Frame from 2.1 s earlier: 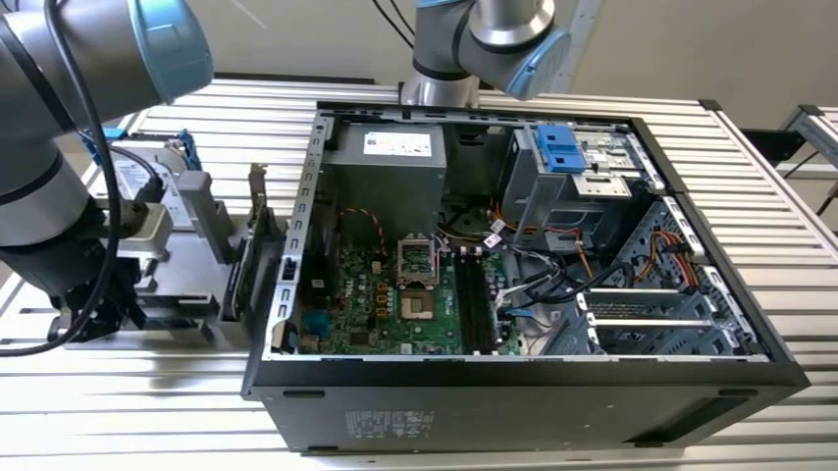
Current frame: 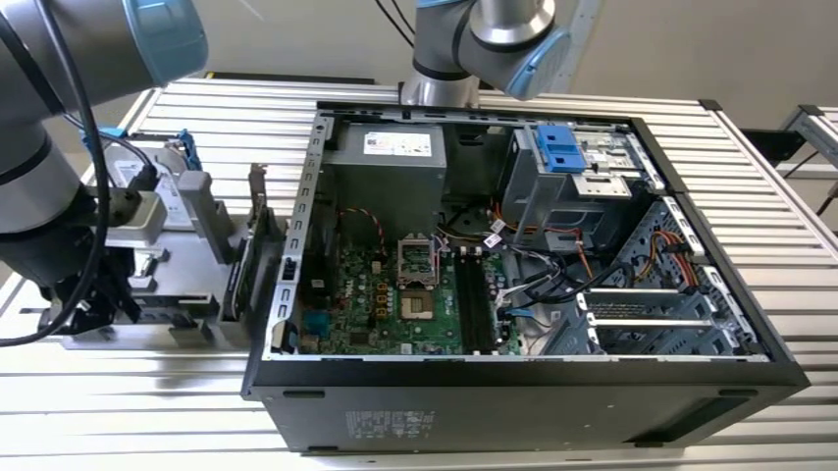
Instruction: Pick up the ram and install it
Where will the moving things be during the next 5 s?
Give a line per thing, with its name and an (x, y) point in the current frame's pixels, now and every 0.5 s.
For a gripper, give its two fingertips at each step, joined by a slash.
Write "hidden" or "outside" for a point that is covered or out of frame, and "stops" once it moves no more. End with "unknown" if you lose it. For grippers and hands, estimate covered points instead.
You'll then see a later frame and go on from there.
RAM module: (126, 317) (124, 316) (123, 316) (122, 315) (121, 314) (119, 312) (117, 310) (116, 309) stops
gripper: (128, 319)/(128, 319) (127, 318)/(127, 318) (126, 318)/(126, 318) (126, 317)/(126, 317) (125, 316)/(125, 316) (123, 315)/(123, 315) (122, 313)/(122, 313) (121, 311)/(121, 311) (119, 310)/(119, 310) stops

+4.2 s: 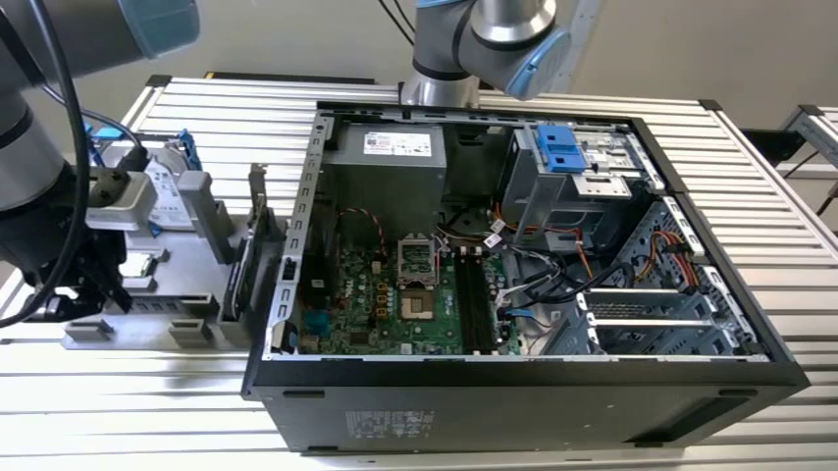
RAM module: (114, 307) (112, 306) (111, 304) (109, 303) (108, 301) (106, 300) (105, 299) (104, 297) (103, 295) stops
gripper: (119, 309)/(119, 309) (117, 307)/(117, 307) (115, 306)/(115, 306) (114, 304)/(114, 304) (113, 303)/(113, 303) (112, 302)/(112, 302) (111, 300)/(111, 300) (109, 299)/(109, 299) stops

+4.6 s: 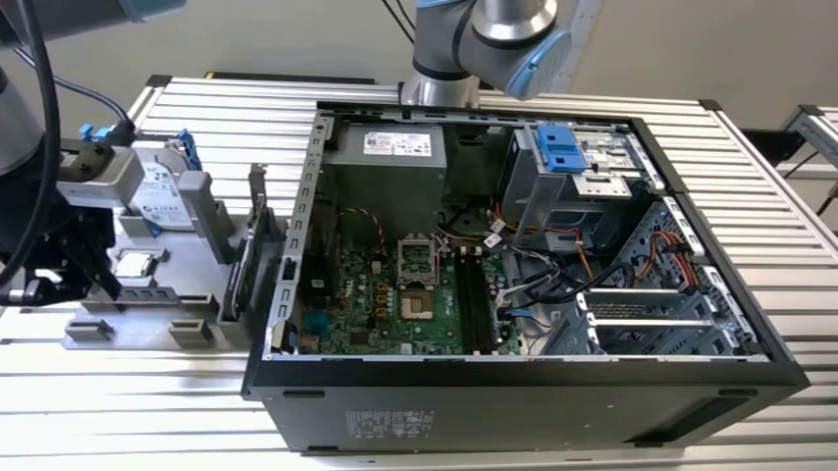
RAM module: (101, 293) (99, 291) (98, 289) (96, 287) (94, 285) (93, 284) (92, 283) (90, 281) stops
gripper: (107, 296)/(107, 296) (106, 295)/(106, 295) (104, 293)/(104, 293) (103, 291)/(103, 291) (101, 289)/(101, 289) (99, 287)/(99, 287) (97, 285)/(97, 285) (96, 283)/(96, 283) (94, 281)/(94, 281) stops

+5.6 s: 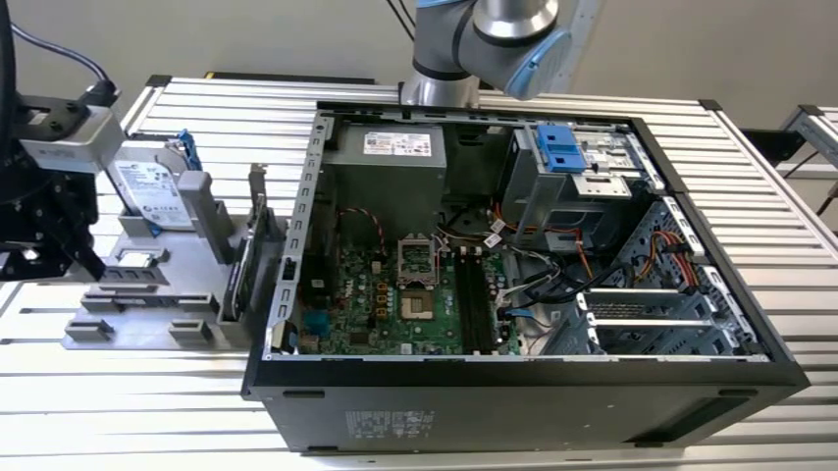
RAM module: (85, 275) (84, 273) (84, 272) (83, 270) (82, 269) (81, 267) (80, 265) (79, 264) stops
gripper: (89, 276)/(89, 276) (88, 275)/(88, 275) (87, 273)/(87, 273) (85, 271)/(85, 271) (84, 270)/(84, 270) (83, 269)/(83, 269) (81, 267)/(81, 267) (80, 265)/(80, 265) (78, 264)/(78, 264) stops

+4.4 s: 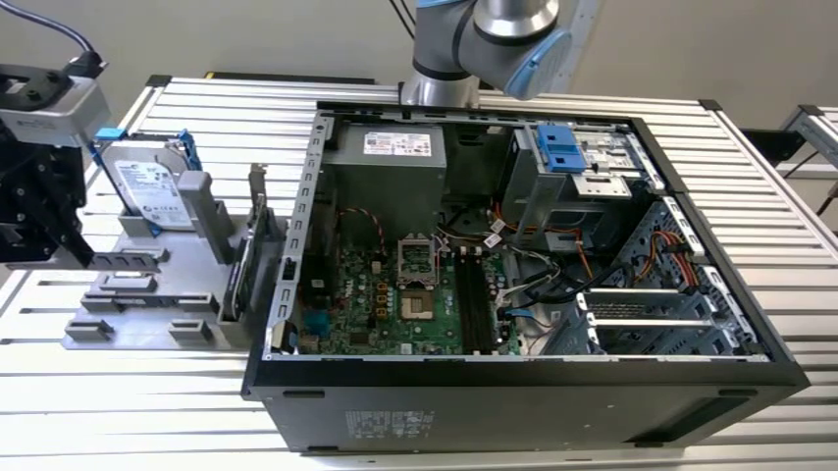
RAM module: (77, 262) (76, 260) (76, 259) (76, 259) (74, 258) (69, 254) (67, 251) (64, 248) (62, 245) stops
gripper: (77, 262)/(77, 262) (76, 261)/(76, 261) (75, 260)/(75, 260) (75, 259)/(75, 259) (74, 258)/(74, 258) (70, 254)/(70, 254) (67, 251)/(67, 251) (65, 249)/(65, 249) (63, 246)/(63, 246) stops

